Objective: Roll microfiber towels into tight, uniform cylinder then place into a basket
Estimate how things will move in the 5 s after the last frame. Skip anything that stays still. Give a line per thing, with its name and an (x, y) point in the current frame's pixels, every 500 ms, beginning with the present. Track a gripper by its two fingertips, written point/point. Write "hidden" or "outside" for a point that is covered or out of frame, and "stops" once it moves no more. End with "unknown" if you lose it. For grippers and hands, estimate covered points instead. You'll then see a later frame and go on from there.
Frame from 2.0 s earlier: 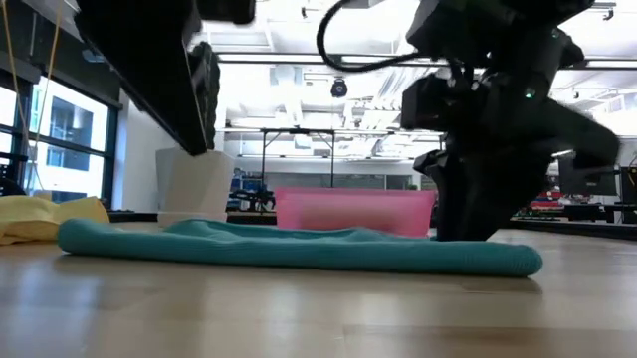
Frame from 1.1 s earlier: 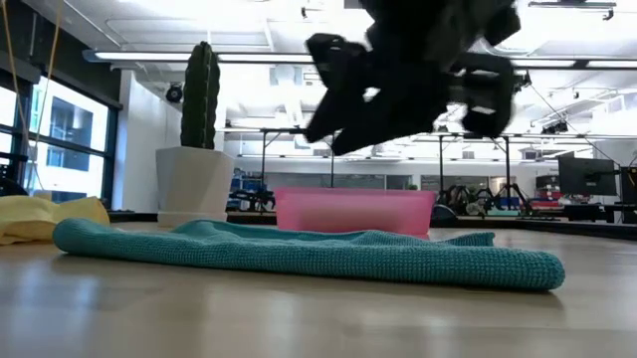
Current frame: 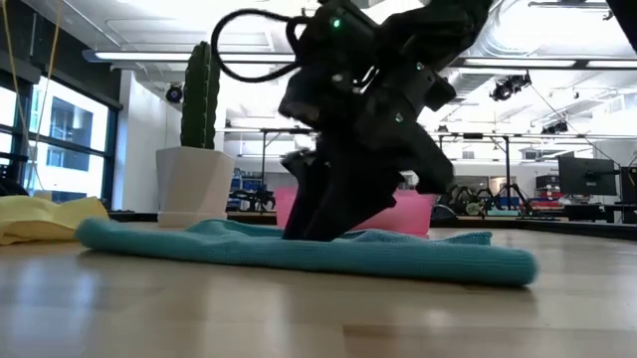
teal microfiber towel: (309, 252) (354, 252) (383, 247) (383, 247) (381, 248) (374, 249) (370, 250) (332, 250) (416, 254) stops
robot's right gripper: (301, 250)/(287, 245) (328, 261)/(333, 266) (326, 186)/(318, 185) (338, 237)/(318, 228) (326, 244)/(324, 244) (284, 208)/(291, 214) (358, 246)/(339, 239) (328, 263)/(334, 266) (356, 149)/(353, 159) (393, 71)/(390, 98) outside

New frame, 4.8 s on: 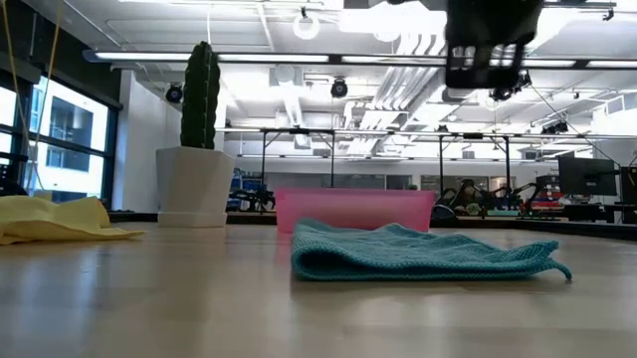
teal microfiber towel: (416, 254) (416, 254) (416, 254) (416, 254) (414, 255) (411, 255) (409, 256) (408, 257) (407, 257) (406, 257) (395, 253)
robot's left gripper: outside outside (263, 79)/(254, 69) (321, 140)/(312, 144) (340, 207)/(319, 231) (326, 234)/(293, 253) (329, 234)/(301, 251) (332, 188)/(300, 199) (309, 243)/(274, 263) (282, 259)/(281, 259) (284, 254)/(284, 254)
robot's right gripper: outside/(501, 35) outside/(558, 35) (549, 149)/(505, 155) (550, 251)/(507, 242) (584, 276)/(530, 256) (570, 247)/(516, 227) (551, 279)/(501, 255) (547, 286)/(501, 265) (531, 277)/(517, 271) (521, 273)/(520, 273) (523, 261)/(523, 261)

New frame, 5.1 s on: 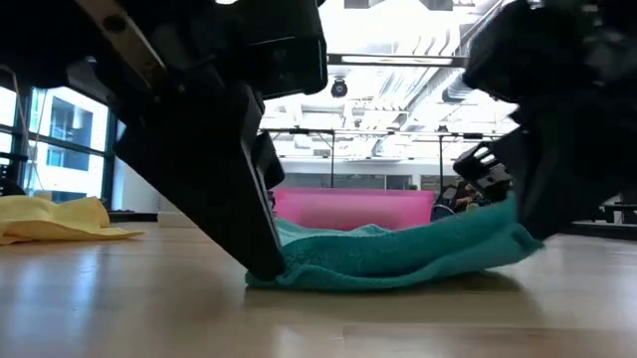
teal microfiber towel: (392, 253) (370, 229) (363, 238) (350, 243) (349, 242) (348, 243) (344, 249) stops
robot's left gripper: (284, 254)/(284, 254) (292, 185)/(292, 185) (253, 207)/(253, 207) (236, 240)/(236, 240) (243, 240)/(243, 240) (245, 240)/(245, 240) (242, 241)/(242, 241) (239, 242)/(239, 242) (237, 242)/(237, 242) (238, 242)/(238, 242) (243, 239)/(244, 239)
robot's right gripper: (516, 240)/(516, 241) (500, 234)/(500, 234) (485, 231)/(485, 231) (468, 226)/(462, 232) (491, 102)/(461, 109) (460, 205)/(435, 201) (440, 231)/(419, 226) (461, 241)/(437, 236) (451, 246)/(430, 240) (495, 189)/(446, 189) (443, 269)/(410, 255)

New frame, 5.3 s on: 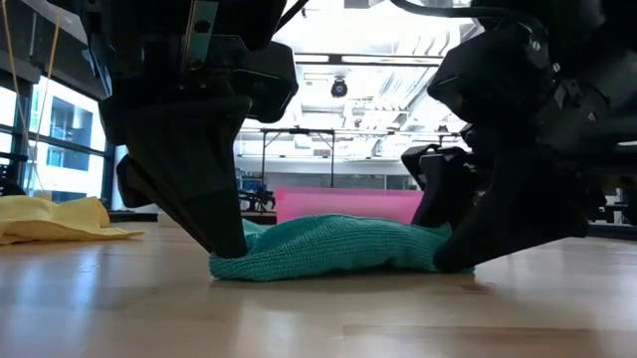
teal microfiber towel: (340, 247) (343, 247) (343, 249) (337, 251) (331, 247) (329, 242) (326, 237) (325, 231) (323, 226) (325, 231) (329, 239)
robot's left gripper: (242, 240)/(243, 239) (238, 241)/(239, 240) (239, 240)/(239, 240) (239, 240)/(239, 240) (230, 239)/(230, 238) (229, 166)/(227, 159) (302, 103)/(291, 82) (306, 105)/(301, 90) (283, 125)/(274, 125) (273, 197)/(265, 202) (255, 251)/(252, 255)
robot's right gripper: (445, 280)/(412, 266) (464, 203)/(428, 201) (472, 208)/(430, 204) (445, 267)/(412, 256) (437, 290)/(413, 280) (433, 295)/(432, 295) (444, 300)/(443, 300) (416, 270)/(416, 270) (423, 253)/(423, 253) stops

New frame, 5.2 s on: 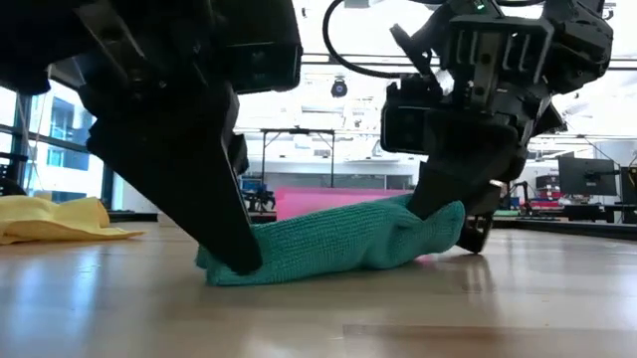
teal microfiber towel: (330, 242) (331, 245) (332, 247) (332, 250) (330, 250) (331, 245) (318, 230) (299, 244) (284, 245) (280, 242) (277, 243)
robot's left gripper: (253, 257)/(251, 256) (247, 262)/(247, 262) (261, 257)/(262, 257) (261, 255)/(261, 254) (258, 254)/(258, 254) (257, 254)/(258, 252) (268, 193)/(268, 191) (216, 240)/(216, 239) (206, 245)/(207, 244) (199, 246)/(200, 245) (201, 246)/(202, 245)
robot's right gripper: (424, 255)/(424, 256) (437, 209)/(406, 223) (443, 195)/(405, 188) (464, 242)/(406, 227) (454, 242)/(421, 231) (446, 248)/(445, 248) (428, 235)/(428, 236) (393, 263)/(393, 264) (390, 263)/(388, 270) (411, 186)/(385, 188) (385, 204)/(352, 194)

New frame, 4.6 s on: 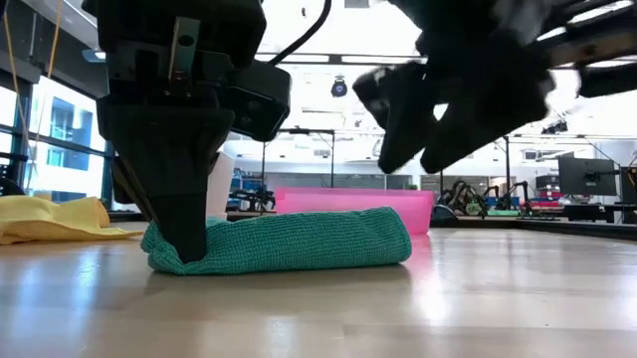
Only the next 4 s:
teal microfiber towel: (279, 242) (276, 243) (273, 244) (271, 246) (285, 242) (299, 238) (336, 239) (328, 240) (427, 248)
robot's left gripper: (200, 246)/(200, 245) (201, 246)/(202, 245) (205, 245)/(206, 245) (200, 243)/(201, 240) (239, 158)/(235, 145) (247, 119)/(234, 115) (257, 148)/(245, 156) (283, 172)/(269, 184) (291, 186)/(281, 189)
robot's right gripper: (418, 169)/(382, 170) (385, 223)/(353, 212) (355, 266)/(334, 250) (362, 290)/(359, 288) (395, 306)/(395, 306) (389, 303)/(389, 304) (384, 291)/(385, 292) (403, 309)/(403, 309) (541, 335)/(541, 335)

